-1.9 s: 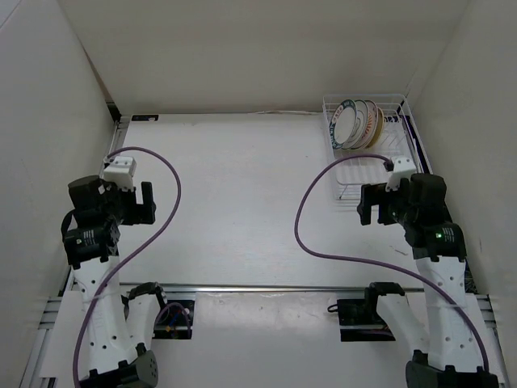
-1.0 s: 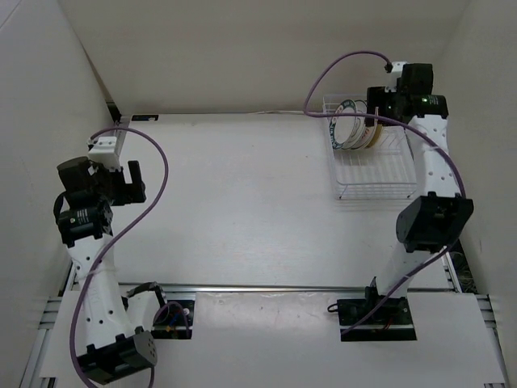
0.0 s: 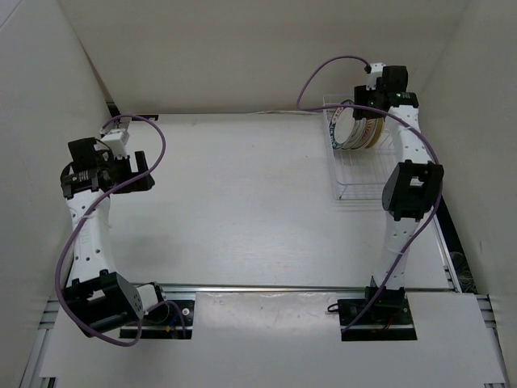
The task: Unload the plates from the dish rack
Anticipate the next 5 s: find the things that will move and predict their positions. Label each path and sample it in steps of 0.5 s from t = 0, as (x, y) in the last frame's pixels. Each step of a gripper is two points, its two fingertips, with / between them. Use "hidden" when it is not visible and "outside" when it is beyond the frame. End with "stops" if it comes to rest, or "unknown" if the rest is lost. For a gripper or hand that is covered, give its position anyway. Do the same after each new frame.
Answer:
white plate with green lettered rim: (343, 124) (343, 124) (343, 124) (343, 124) (343, 124) (343, 124) (352, 109) (320, 114) (270, 169) (237, 182) (225, 185)
robot's left gripper: (126, 183)/(153, 181) (129, 184)/(155, 181) (130, 184)/(156, 181) (130, 184)/(156, 181) (130, 184)/(156, 182) (131, 185)/(156, 183) (127, 182)/(153, 180) (132, 170)/(158, 170) (168, 171)/(180, 170) (189, 180)/(196, 174) (208, 188)/(211, 185)
robot's right gripper: (355, 115)/(369, 114) (349, 112)/(371, 109) (353, 109)/(374, 106) (351, 104)/(364, 101) (347, 116)/(359, 113) (354, 114)/(354, 114) (368, 100)/(368, 100) (344, 94)/(344, 94) (281, 159)/(281, 159) (248, 165)/(248, 165) (237, 167)/(237, 167)

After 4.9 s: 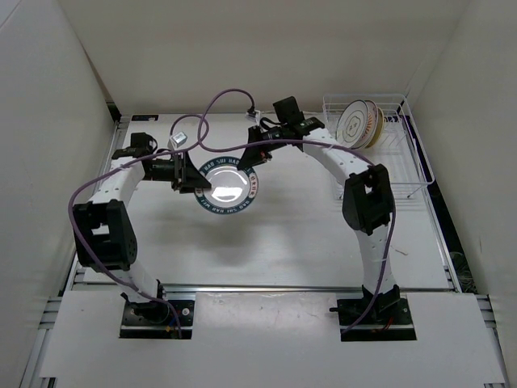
white plate with green lettered rim: (226, 185) (220, 187) (188, 153) (170, 136) (168, 140) (169, 145) stops
robot's left gripper: (208, 189)/(211, 185) (202, 188)/(203, 188) (183, 166)/(184, 165) (154, 138)/(154, 136) (158, 150)/(159, 149) (156, 155)/(158, 149) (149, 159)/(160, 146) (134, 172)/(151, 159) (128, 147)/(151, 137) (157, 171)/(178, 168) (158, 174)/(179, 171)
robot's right gripper: (237, 168)/(237, 168) (240, 167)/(251, 168) (303, 190)/(322, 182) (337, 213)/(359, 203) (345, 217)/(367, 209) (342, 215)/(364, 209) (353, 183)/(380, 178) (365, 138)/(394, 137) (362, 109)/(382, 110) (358, 109)/(372, 109) (357, 112)/(370, 112)

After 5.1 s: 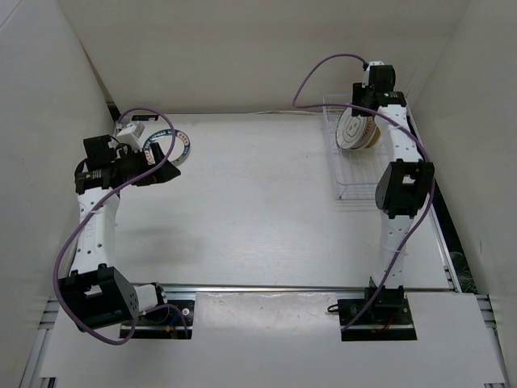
white plate with thin dark rings: (352, 124) (352, 124) (355, 122) (348, 112) (284, 157) (241, 184) (225, 187) (223, 187) (221, 165) (199, 134) (169, 136)
robot's left gripper: (158, 174)/(179, 171) (159, 175)/(179, 172) (159, 175)/(179, 172) (161, 174)/(181, 171) (187, 178)/(194, 173) (199, 185)/(204, 177) (203, 181)/(205, 178) (203, 180)/(204, 180) (203, 165)/(203, 165) (184, 134)/(185, 133) (141, 139)/(142, 138)
robot's right gripper: (357, 112)/(370, 112) (364, 114)/(366, 113) (368, 113)/(368, 113) (383, 90)/(383, 90) (290, 159)/(290, 159) (255, 158)/(255, 158) (236, 170)/(236, 170) (235, 165)/(241, 168) (298, 152)/(310, 153) (322, 200)/(337, 199) (332, 206)/(348, 205)

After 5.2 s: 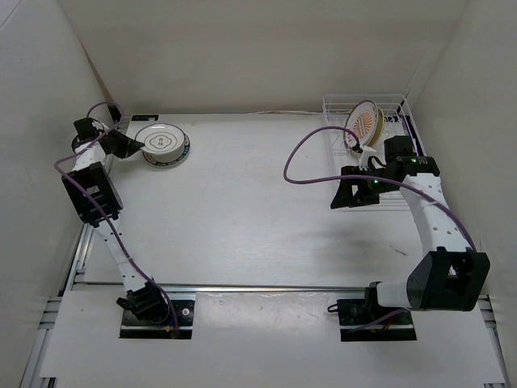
robot's left gripper: (143, 146)/(144, 145) (146, 157)/(149, 148) (146, 158)/(152, 144) (146, 157)/(155, 145) (138, 156)/(151, 146) (137, 158)/(153, 147) (132, 140)/(152, 129) (162, 163)/(183, 161) (168, 163)/(188, 163) (170, 164)/(189, 165) (171, 166)/(190, 167)
robot's right gripper: (332, 206)/(348, 205) (331, 206)/(348, 206) (330, 206)/(347, 205) (330, 206)/(347, 206) (332, 205)/(348, 206) (335, 200)/(352, 202) (370, 126)/(397, 129) (371, 123)/(387, 123) (375, 115)/(383, 114) (376, 119)/(377, 119) (375, 115)/(375, 115)

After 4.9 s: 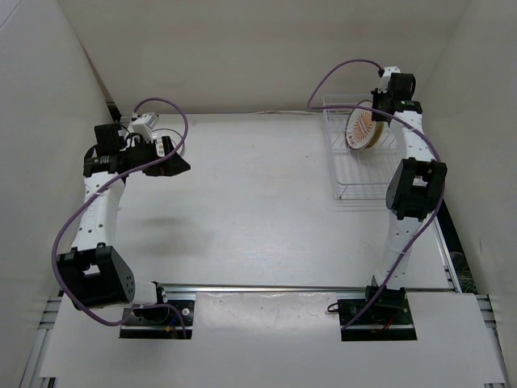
plate with orange sunburst pattern: (362, 124) (367, 116) (360, 112) (294, 160) (246, 183) (222, 181) (215, 181) (210, 156) (174, 130) (163, 139) (157, 147)
robot's left gripper: (171, 165)/(189, 166) (172, 168)/(190, 169) (173, 169)/(191, 170) (190, 181)/(200, 178) (194, 183)/(202, 177) (196, 184)/(203, 177) (199, 182)/(199, 181) (194, 163)/(195, 162) (165, 136)/(165, 135) (143, 151)/(143, 150) (144, 156)/(145, 149)
robot's right gripper: (375, 115)/(375, 115) (379, 107)/(379, 107) (388, 98)/(388, 98) (311, 147)/(311, 147) (257, 170)/(257, 170) (233, 164)/(233, 164) (225, 165)/(231, 165) (273, 164)/(284, 163) (317, 203)/(334, 199) (331, 203)/(350, 199) (330, 205)/(350, 201)

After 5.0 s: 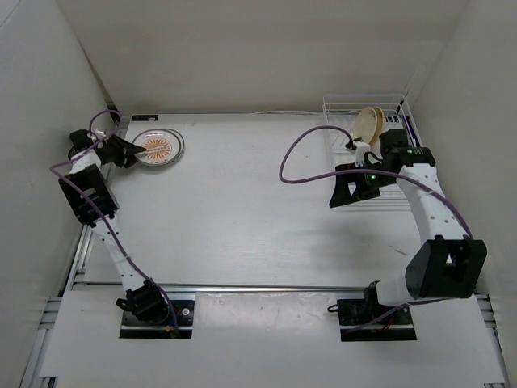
cream plate with dark patch: (364, 128) (364, 128) (364, 128) (364, 128) (364, 128) (364, 128) (364, 128) (364, 128) (364, 128) (365, 125) (367, 110)
robot's left gripper: (144, 156)/(146, 149) (147, 157)/(151, 144) (137, 151)/(146, 137) (144, 163)/(157, 150) (142, 173)/(158, 160) (149, 143)/(165, 134) (170, 164)/(185, 161) (173, 169)/(187, 166) stops
robot's right gripper: (330, 205)/(350, 201) (330, 208)/(349, 204) (330, 206)/(348, 202) (329, 204)/(347, 200) (331, 198)/(350, 197) (361, 140)/(388, 143) (370, 125)/(396, 124) (377, 118)/(385, 117) (375, 122)/(382, 120) (376, 122)/(376, 122) (383, 103)/(383, 103)

